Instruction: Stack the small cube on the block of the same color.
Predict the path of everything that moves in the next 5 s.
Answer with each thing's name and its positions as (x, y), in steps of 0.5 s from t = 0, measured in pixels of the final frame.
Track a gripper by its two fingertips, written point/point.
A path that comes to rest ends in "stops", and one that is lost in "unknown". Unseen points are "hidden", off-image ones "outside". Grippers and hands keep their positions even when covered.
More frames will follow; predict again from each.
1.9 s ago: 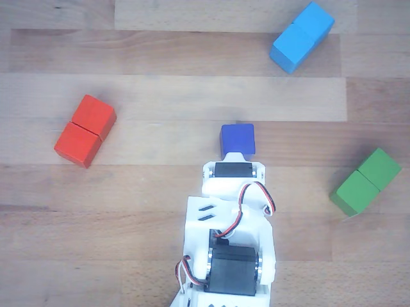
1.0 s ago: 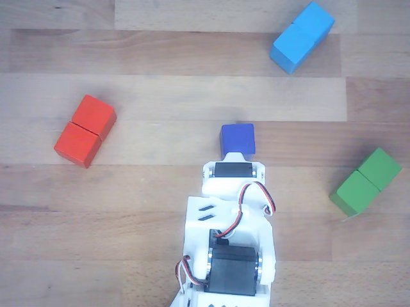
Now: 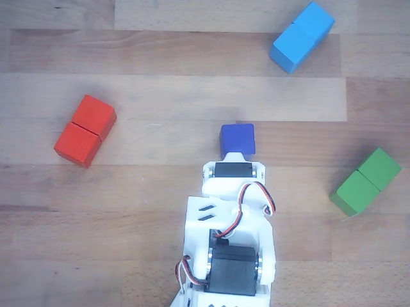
white robot gripper: (234, 157)/(233, 166) (237, 153)/(235, 162) (239, 149)/(238, 158) (245, 126)/(244, 136) (261, 51)/(259, 63) outside outside outside outside outside outside

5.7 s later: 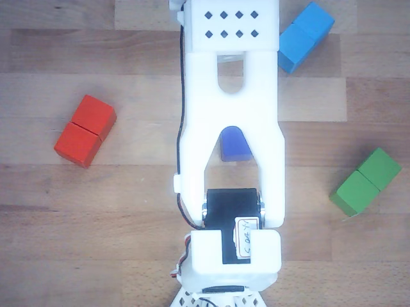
white robot gripper: outside outside (227, 70)/(227, 80) (227, 133)/(226, 143) (230, 132)/(228, 142) (233, 131)/(231, 141) (234, 132)/(233, 142) (234, 136)/(233, 147) (233, 141)/(233, 151) stops

